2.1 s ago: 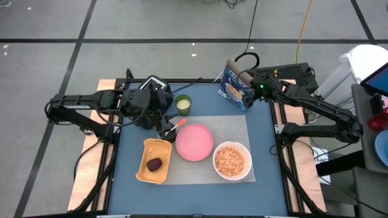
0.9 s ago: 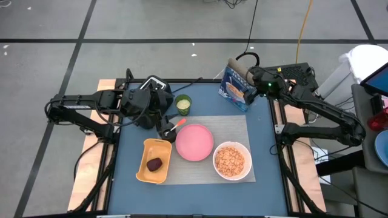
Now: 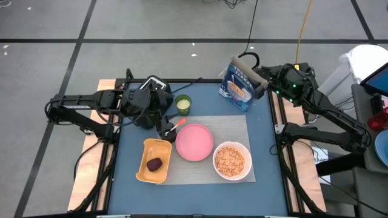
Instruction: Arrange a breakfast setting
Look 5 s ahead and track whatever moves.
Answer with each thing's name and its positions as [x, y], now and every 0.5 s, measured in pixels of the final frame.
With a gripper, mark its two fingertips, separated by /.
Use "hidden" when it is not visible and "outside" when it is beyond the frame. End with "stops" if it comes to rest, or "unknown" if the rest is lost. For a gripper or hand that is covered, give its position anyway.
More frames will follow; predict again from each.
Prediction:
robot's left gripper: [175, 96]/[180, 114] [174, 89]/[181, 105] [162, 74]/[171, 81] [152, 78]/[160, 83] [149, 85]/[156, 90] [149, 88]/[156, 93] [151, 87]/[158, 92] [152, 87]/[159, 91] [154, 89]/[158, 91] stops
robot's right gripper: [248, 78]/[261, 68] [241, 92]/[247, 78] [235, 111]/[236, 95] [231, 126]/[229, 110] [231, 134]/[227, 118] stops

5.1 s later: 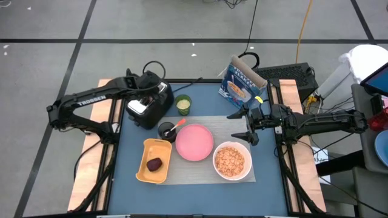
bagel half: hidden [160, 88] [164, 89] [180, 109] [191, 132] [194, 142] [195, 143] [196, 143] [196, 142] [196, 142] [195, 139]
robot's left gripper: [156, 86]/[158, 88] [157, 82]/[159, 83] [156, 78]/[158, 79] [175, 93]/[176, 94] [191, 125]/[191, 127] [195, 134]/[195, 136] [195, 136]/[196, 138] [196, 137]/[197, 139] [196, 136]/[197, 138] [196, 136]/[197, 138] [196, 132]/[198, 138]

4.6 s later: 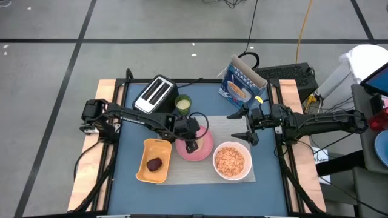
robot's left gripper: [196, 135]/[197, 138] [196, 131]/[198, 138] [195, 134]/[197, 141] [166, 142]/[169, 149] [151, 153]/[155, 161] [156, 152]/[160, 160] [158, 150]/[162, 158] [157, 149]/[162, 162] [151, 148]/[158, 161] [148, 153]/[154, 167] [148, 155]/[153, 169]

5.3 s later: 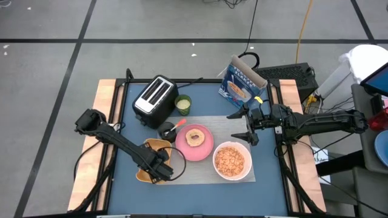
robot's left gripper: [149, 156]/[154, 169] [150, 156]/[155, 166] [151, 159]/[154, 164] [152, 159]/[154, 163] [152, 159]/[154, 162] [152, 159]/[153, 163] [152, 158]/[153, 161] [152, 156]/[154, 159] [146, 156]/[148, 159] stops

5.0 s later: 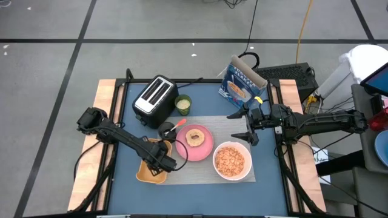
robot's left gripper: [146, 151]/[150, 160] [150, 151]/[155, 160] [154, 150]/[158, 160] [154, 149]/[154, 159] [153, 147]/[152, 158] [159, 146]/[157, 157] [162, 147]/[161, 158] [160, 149]/[160, 160] [159, 151]/[160, 161] [157, 150]/[161, 164] [157, 149]/[166, 161]

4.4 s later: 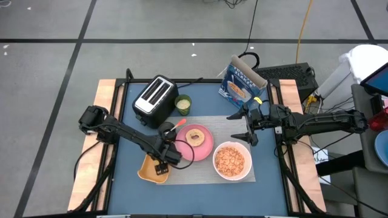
robot's left gripper: [157, 150]/[161, 164] [157, 149]/[164, 162] [159, 145]/[169, 156] [167, 146]/[177, 157] [166, 146]/[175, 157] [164, 147]/[174, 159] [164, 149]/[172, 157] [165, 150]/[171, 156] [165, 149]/[171, 155] [165, 147]/[171, 153] [166, 151]/[172, 157]

